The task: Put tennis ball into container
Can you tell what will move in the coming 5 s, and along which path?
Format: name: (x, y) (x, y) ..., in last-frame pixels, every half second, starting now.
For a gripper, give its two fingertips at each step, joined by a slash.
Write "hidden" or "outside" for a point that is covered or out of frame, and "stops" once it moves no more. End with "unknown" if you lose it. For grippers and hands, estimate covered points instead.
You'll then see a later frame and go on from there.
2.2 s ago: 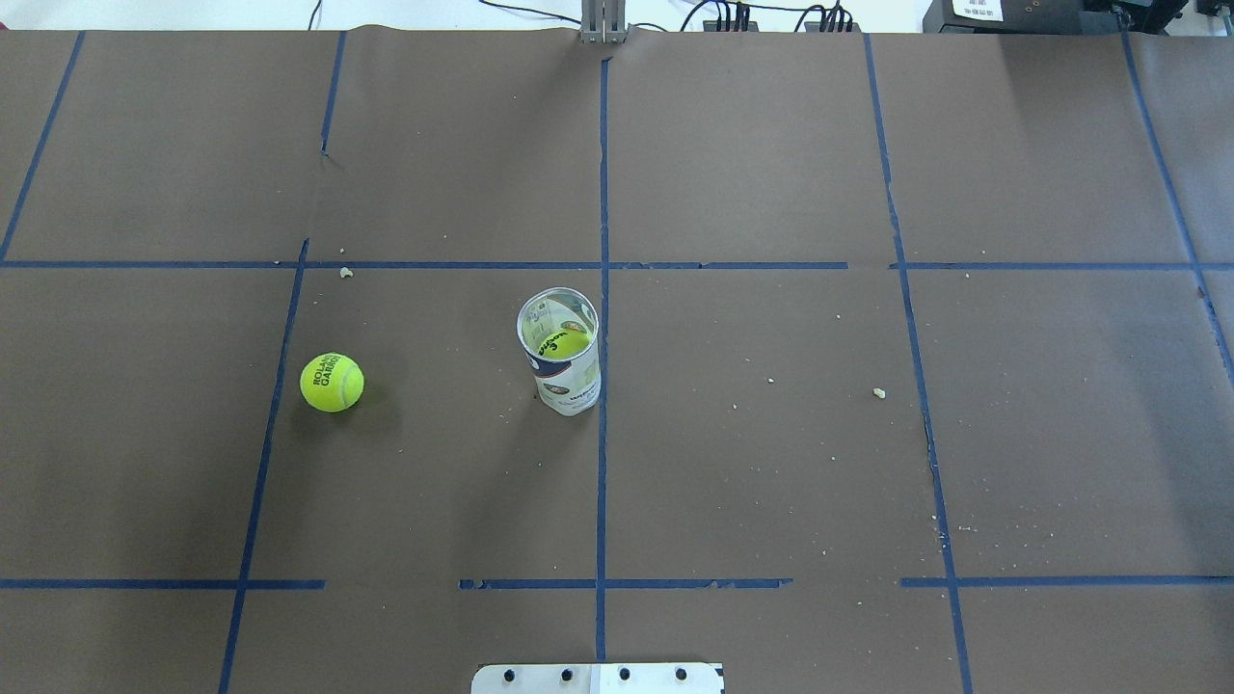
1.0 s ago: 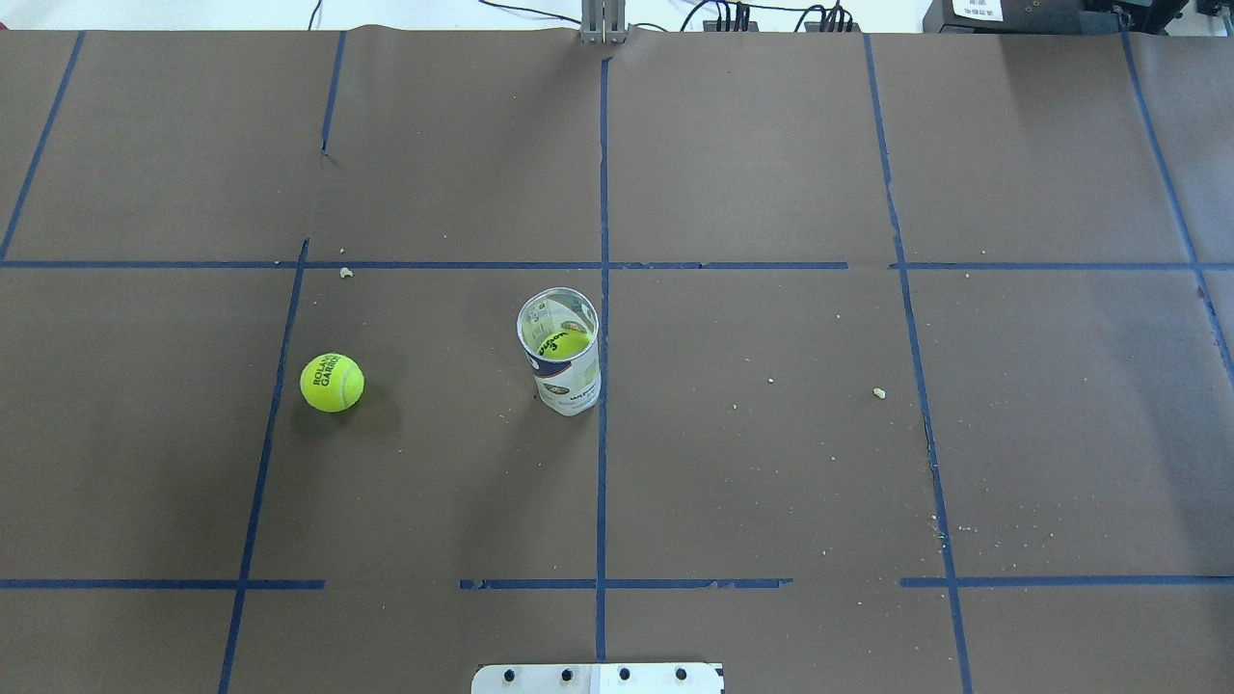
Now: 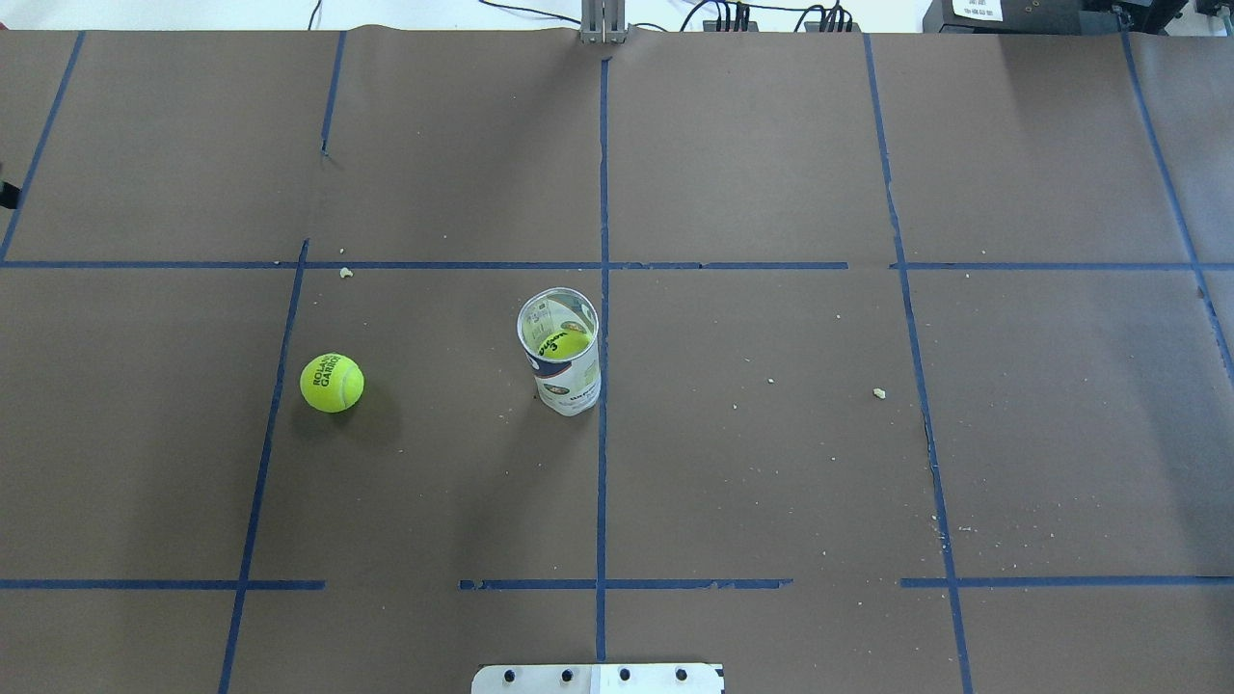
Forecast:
yellow tennis ball: (332, 382) (332, 382) (332, 382) (332, 382) (332, 382) (333, 382) (328, 374) (317, 359) (306, 345) (279, 307) (294, 283)
robot's left gripper: outside/(17, 201) (173, 258)/(253, 248) (267, 310)/(344, 296) (294, 348)/(368, 333) (287, 360)/(361, 347) (295, 369)/(367, 356) (299, 380)/(370, 369) (310, 383)/(368, 374) (309, 367)/(361, 359) (241, 302)/(305, 292) (300, 287)/(370, 274)

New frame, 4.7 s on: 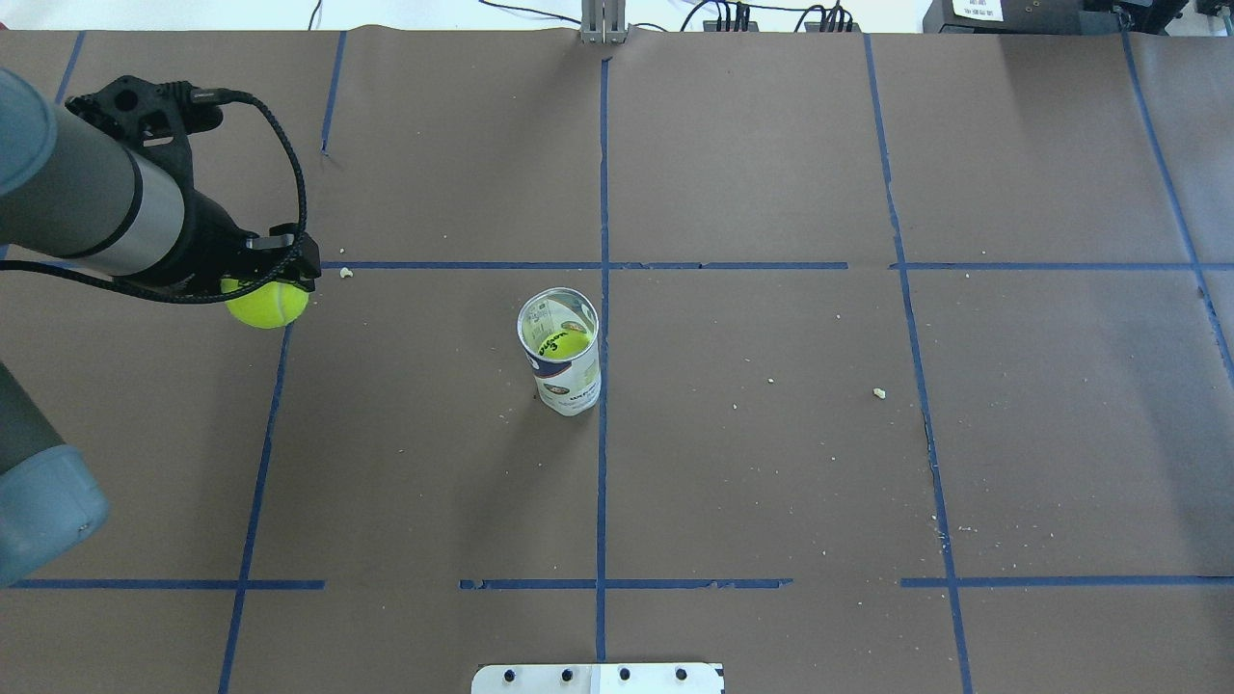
yellow tennis ball: (266, 289) (333, 282) (511, 285) (561, 299) (553, 308) (552, 309) (554, 319) (556, 330) stops
robot's left gripper: (240, 291)/(307, 281) (343, 294)/(412, 278) (489, 289)/(554, 269) (525, 305)/(589, 285) (517, 311)/(580, 292) (507, 309)/(586, 285) (500, 307)/(590, 279) (415, 298)/(510, 282) (178, 202)/(267, 213) outside outside

